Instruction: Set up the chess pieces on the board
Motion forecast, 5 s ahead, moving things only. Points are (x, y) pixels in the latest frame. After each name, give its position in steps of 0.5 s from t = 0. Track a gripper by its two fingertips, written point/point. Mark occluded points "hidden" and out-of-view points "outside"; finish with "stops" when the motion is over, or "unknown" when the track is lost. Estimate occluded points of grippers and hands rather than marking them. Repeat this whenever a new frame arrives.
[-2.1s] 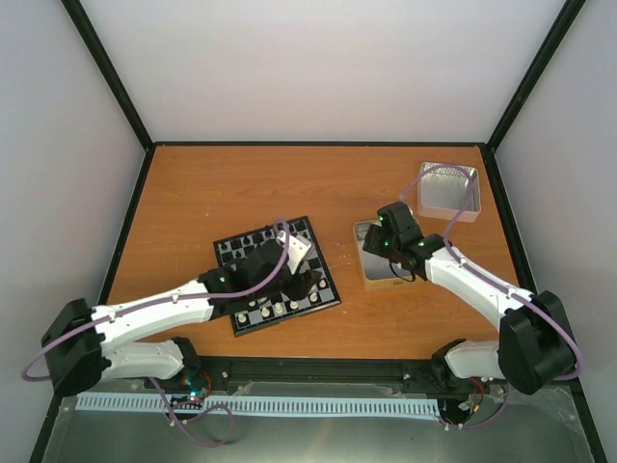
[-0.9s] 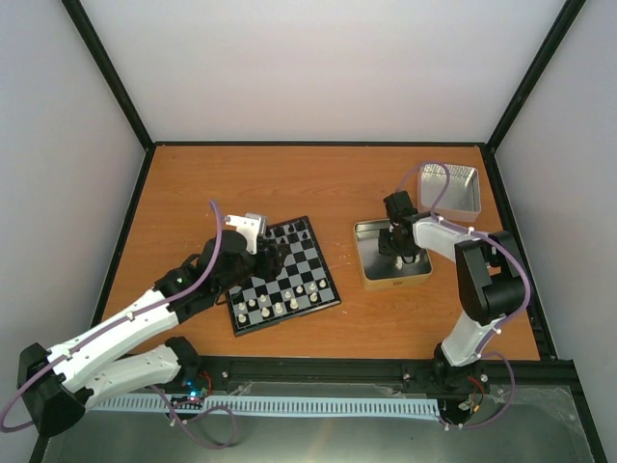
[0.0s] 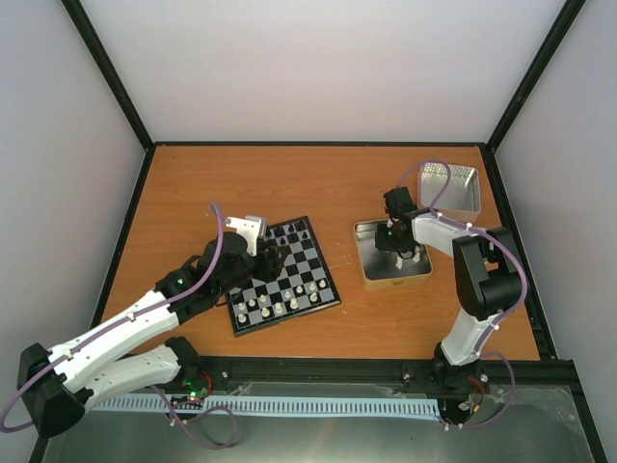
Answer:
white chess pawn: hidden hidden hidden (389, 248) hidden hidden (389, 250) hidden hidden hidden (314, 254)
left gripper: (290, 249)/(286, 258) (290, 249)/(286, 258) (290, 249)/(286, 258) (291, 249)/(287, 259) (292, 250)/(287, 260) (292, 251)/(287, 261) (293, 251)/(288, 261) (293, 252)/(288, 261) (294, 252)/(289, 262) (296, 252)/(291, 262) (308, 249)/(305, 257)
right gripper: (382, 241)/(382, 250) (382, 239)/(382, 248) (383, 238)/(383, 245) (382, 236)/(382, 244) (383, 240)/(383, 248) (384, 240)/(384, 247) (384, 240)/(384, 248) (383, 244)/(383, 251) (381, 243)/(381, 249) (375, 240)/(376, 247) (339, 227)/(346, 237)

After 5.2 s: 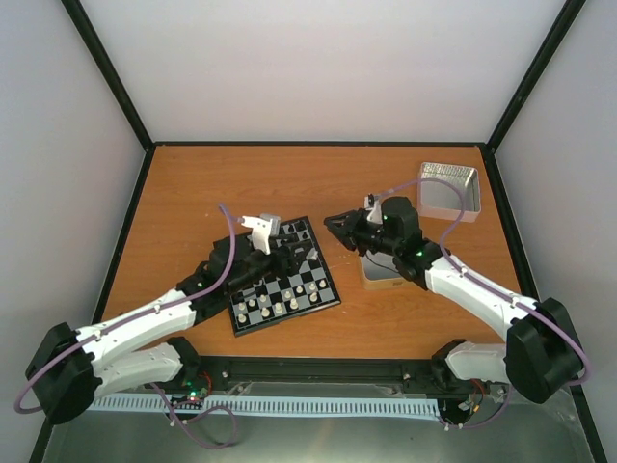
white chess pawn: (314, 254) hidden hidden hidden hidden hidden hidden hidden hidden hidden (275, 296)
left gripper: (313, 248)/(310, 255) (310, 254)/(306, 259) (307, 260)/(302, 264) (305, 268)/(300, 271) (308, 264)/(303, 268) (301, 270)/(296, 274) (291, 286)/(286, 289) (281, 294)/(275, 296) (281, 293)/(275, 295) (282, 288)/(274, 292) (278, 255)/(273, 266)
right gripper: (324, 221)/(334, 233) (334, 230)/(338, 241) (344, 240)/(342, 249) (346, 241)/(344, 250) (347, 242)/(345, 251) (347, 242)/(345, 251) (347, 243)/(345, 251) (346, 244)/(344, 253) (346, 244)/(344, 254) (349, 244)/(347, 254) (381, 250)/(386, 258)

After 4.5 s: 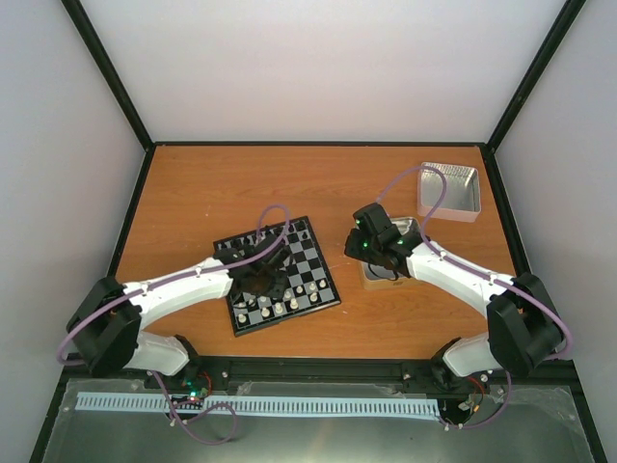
white chess knight: hidden (399, 262) (399, 262) (399, 262) hidden hidden (340, 252) (333, 247) (330, 247) (321, 254) (290, 277)
left gripper: (282, 290)/(274, 293) (278, 257)/(273, 267) (281, 248)/(277, 260) (282, 249)/(278, 260) (285, 250)/(282, 261) (305, 248)/(301, 260) (331, 258)/(327, 266) (334, 251)/(330, 260) (331, 248)/(328, 255) (322, 254)/(320, 259) (287, 282)/(284, 287)
right gripper: (347, 244)/(345, 254) (379, 249)/(383, 258) (392, 258)/(401, 264) (393, 258)/(400, 263) (387, 247)/(391, 253) (372, 230)/(374, 238) (339, 243)/(343, 254) (332, 239)/(336, 251) (329, 240)/(334, 251) (332, 240)/(336, 254) (347, 237)/(354, 247)

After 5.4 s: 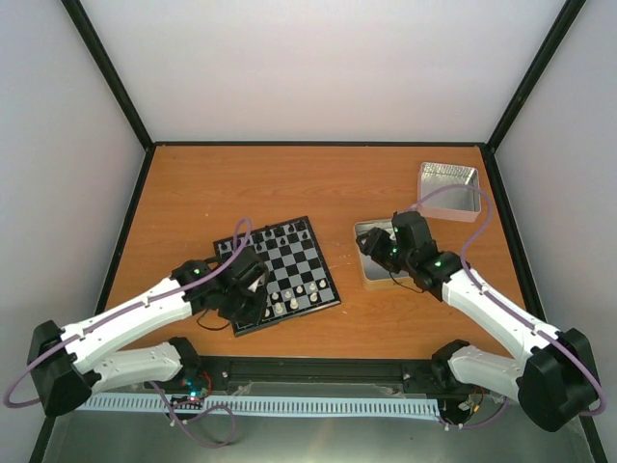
left gripper: (260, 314)/(255, 317) (258, 314)/(253, 317) (257, 314)/(252, 317) (260, 313)/(251, 316) (266, 293)/(257, 298) (273, 263)/(268, 274) (259, 248)/(254, 263) (253, 247)/(248, 263) stops
right gripper: (357, 239)/(362, 251) (357, 247)/(364, 259) (358, 250)/(364, 262) (359, 251)/(365, 263) (374, 249)/(375, 259) (391, 247)/(390, 256) (400, 246)/(398, 254) stops

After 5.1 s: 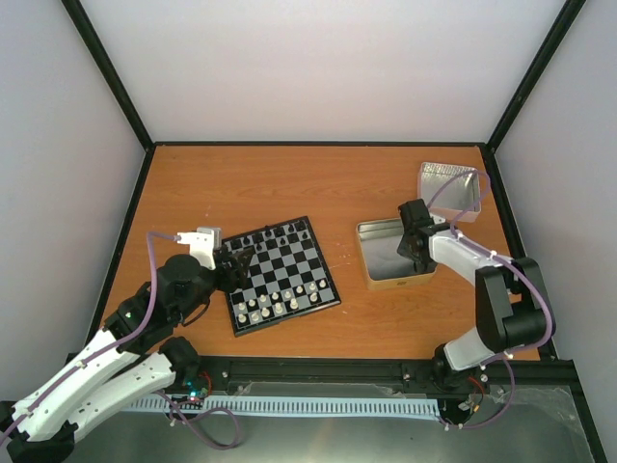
right gripper: (401, 246)/(399, 252) (347, 252)/(348, 258) (308, 296)/(312, 302) (301, 301)/(307, 304) (300, 300)/(307, 304) (299, 298)/(307, 304) (335, 280)/(342, 287) (375, 260)/(381, 267) (388, 253)/(394, 260) (391, 251)/(398, 258) (393, 249)/(400, 256)

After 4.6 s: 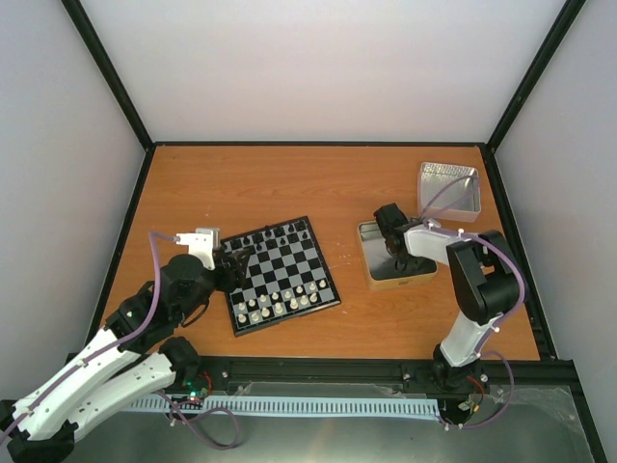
left gripper: (253, 248)/(248, 264) (252, 248)/(247, 264) (251, 248)/(246, 264) (253, 249)/(248, 265) (255, 250)/(250, 266) (257, 250)/(252, 267) (265, 253)/(260, 269) (287, 258)/(282, 272) (308, 249)/(303, 262) (322, 242)/(317, 255) (321, 242)/(317, 253)
right gripper: (392, 251)/(399, 258) (393, 249)/(400, 255) (394, 247)/(401, 253) (396, 245)/(403, 251) (398, 244)/(405, 249) (398, 240)/(404, 245) (389, 231)/(393, 236) (369, 236)/(371, 242) (337, 240)/(340, 246) (313, 240)/(317, 248) (313, 240)/(317, 248)

